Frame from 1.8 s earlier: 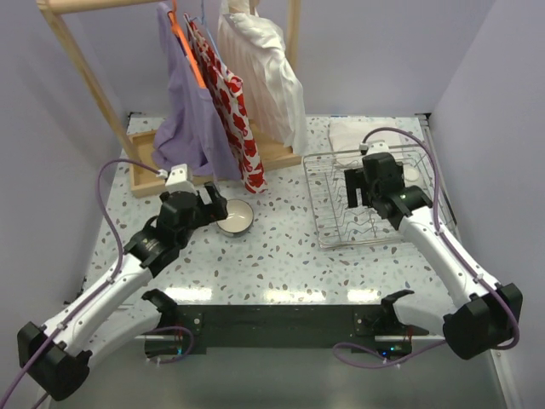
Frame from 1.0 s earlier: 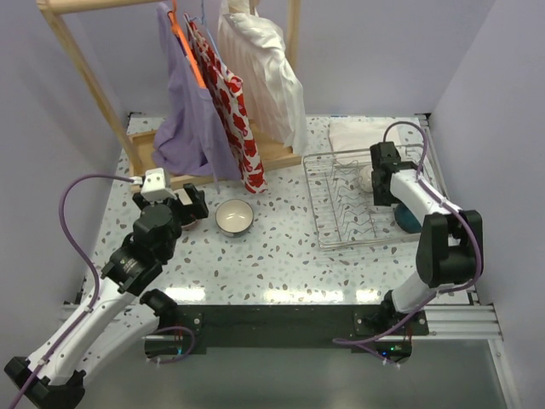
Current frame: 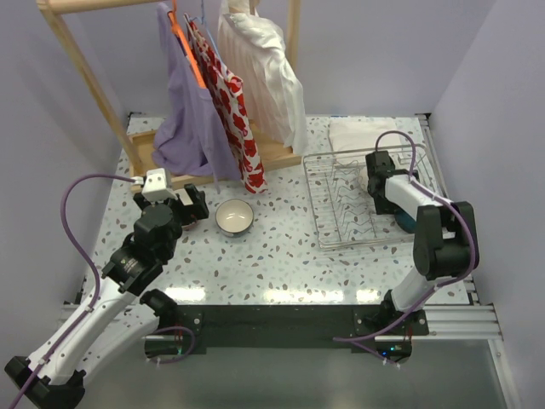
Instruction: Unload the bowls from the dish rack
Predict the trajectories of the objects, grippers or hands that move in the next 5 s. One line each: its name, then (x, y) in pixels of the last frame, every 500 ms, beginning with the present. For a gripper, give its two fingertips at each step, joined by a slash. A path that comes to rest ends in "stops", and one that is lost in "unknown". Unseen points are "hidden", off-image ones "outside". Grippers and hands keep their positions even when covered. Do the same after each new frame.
dark blue bowl with tan interior: (411, 216) (413, 215) (414, 215) (413, 214) (409, 209) (397, 198) (382, 183) (350, 179) (309, 190) (284, 200) (279, 202)
robot's left gripper: (170, 197)/(202, 192) (170, 197)/(202, 192) (170, 196)/(203, 191) (171, 196)/(203, 191) (173, 197)/(205, 192) (179, 197)/(211, 195) (198, 198)/(228, 199) (212, 200)/(240, 202) (232, 202)/(257, 203) (248, 203)/(271, 203) (262, 202)/(264, 202)
robot's right gripper: (395, 211)/(423, 204) (397, 214)/(424, 205) (401, 216)/(422, 205) (400, 213)/(423, 204) (395, 201)/(420, 196) (389, 192)/(416, 190) (381, 174)/(410, 175) (344, 168)/(367, 168) (313, 186)/(326, 189) (293, 193)/(301, 196) (290, 196)/(295, 199)

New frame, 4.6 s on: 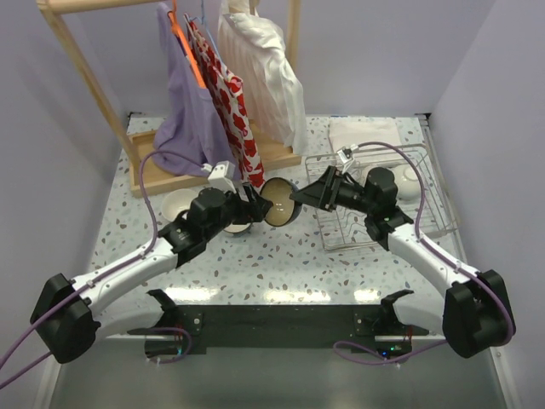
dark blue bowl with tan interior: (280, 202) (278, 202) (255, 215) (248, 213) (242, 212) (235, 212) stops
robot's left gripper: (250, 204)/(271, 203) (263, 202)/(264, 202) (239, 214)/(240, 213) (219, 206)/(220, 206) (219, 212)/(220, 211) (210, 212)/(228, 210) (203, 203)/(230, 198) (190, 203)/(220, 201) (189, 199)/(219, 199) stops
robot's right gripper: (291, 195)/(298, 198) (291, 195)/(296, 198) (294, 201)/(309, 200) (301, 207)/(320, 204) (303, 209)/(323, 206) (304, 210)/(325, 206) (323, 197)/(350, 194) (374, 176)/(399, 191) (408, 179)/(420, 205) (411, 178)/(419, 205) (412, 174)/(416, 201)

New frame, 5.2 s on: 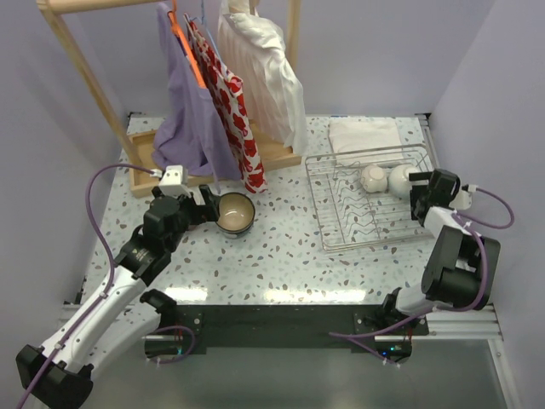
robot's right gripper: (412, 177)/(414, 204) (414, 177)/(412, 202) (414, 176)/(412, 198) (414, 174)/(412, 200) (418, 167)/(429, 194) (390, 179)/(421, 176) (385, 184)/(409, 167) (386, 183)/(407, 164) (394, 184)/(417, 167) (397, 186)/(421, 169) (393, 190)/(415, 171)

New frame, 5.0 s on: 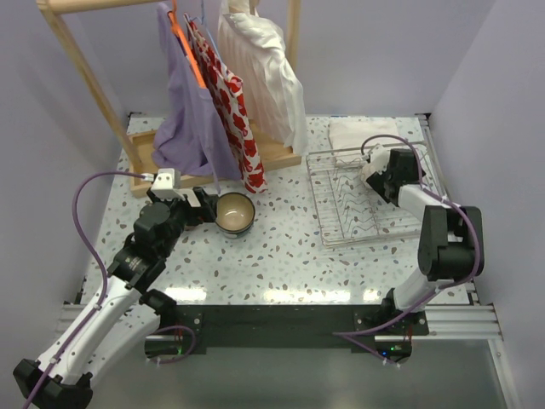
large pale white bowl: hidden hidden (407, 178) (409, 178) (411, 178) (412, 178) (415, 173) hidden hidden (398, 174) (386, 172)
robot's left gripper: (186, 195)/(216, 195) (187, 195)/(217, 195) (187, 196)/(217, 196) (187, 196)/(217, 196) (187, 196)/(217, 196) (186, 196)/(216, 196) (186, 196)/(216, 196) (189, 196)/(218, 197) (195, 198)/(224, 200) (208, 198)/(234, 203) (219, 201)/(244, 208)
robot's right gripper: (392, 190)/(414, 172) (391, 189)/(413, 171) (390, 187)/(412, 169) (392, 187)/(414, 170) (396, 187)/(415, 172) (397, 185)/(416, 170) (399, 177)/(419, 164) (399, 170)/(424, 164) (396, 168)/(423, 168) (385, 166)/(411, 169) (375, 163)/(400, 167)

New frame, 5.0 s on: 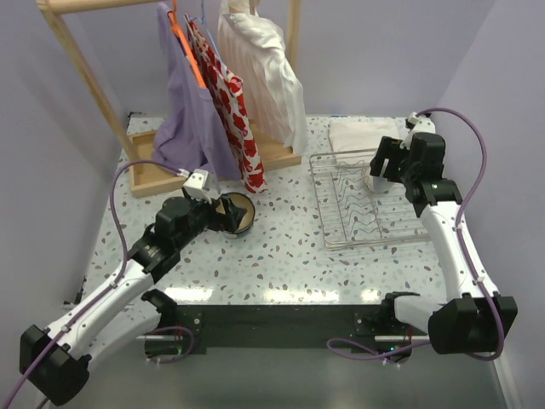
large pale white bowl: (386, 172) (363, 171) (338, 175) (325, 180) (317, 182) (313, 187) (305, 194) (277, 202) (245, 203) (236, 207) (235, 210)
robot's left gripper: (220, 202)/(246, 209) (238, 207)/(263, 213) (253, 198)/(276, 203) (274, 190)/(296, 192) (292, 188)/(307, 188) (303, 185)/(304, 185) (293, 193)/(293, 193) (259, 205)/(260, 205) (221, 198)/(221, 198) (214, 203)/(215, 204) (214, 206)/(218, 206)
robot's right gripper: (374, 162)/(399, 166) (356, 162)/(378, 165) (335, 169)/(353, 171) (328, 172)/(343, 174) (324, 175)/(336, 178) (322, 178)/(333, 181) (321, 185)/(335, 186) (324, 186)/(342, 184) stops

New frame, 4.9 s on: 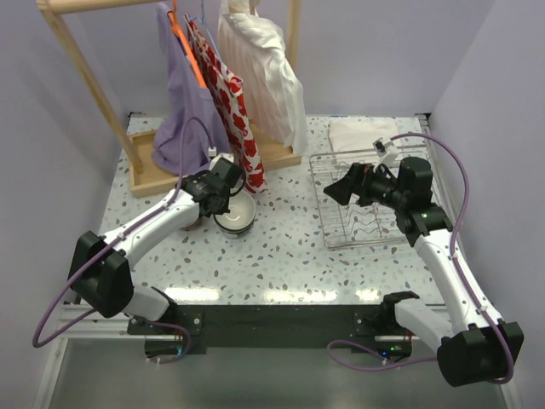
small white bowl: hidden hidden hidden (377, 178) (377, 178) (377, 178) (377, 178) (377, 177) (378, 175) (386, 165) (375, 161)
robot's left gripper: (215, 206)/(216, 206) (202, 197)/(229, 198) (186, 200)/(218, 199) (179, 199)/(211, 199) (179, 197)/(211, 197) stops
robot's right gripper: (325, 189)/(346, 186) (327, 190)/(349, 188) (341, 178)/(365, 185) (375, 158)/(395, 173) (382, 163)/(401, 176) (380, 170)/(397, 182) (378, 171)/(392, 182) (383, 170)/(389, 175) (383, 169)/(390, 175) (391, 156)/(401, 160) (378, 154)/(391, 155)

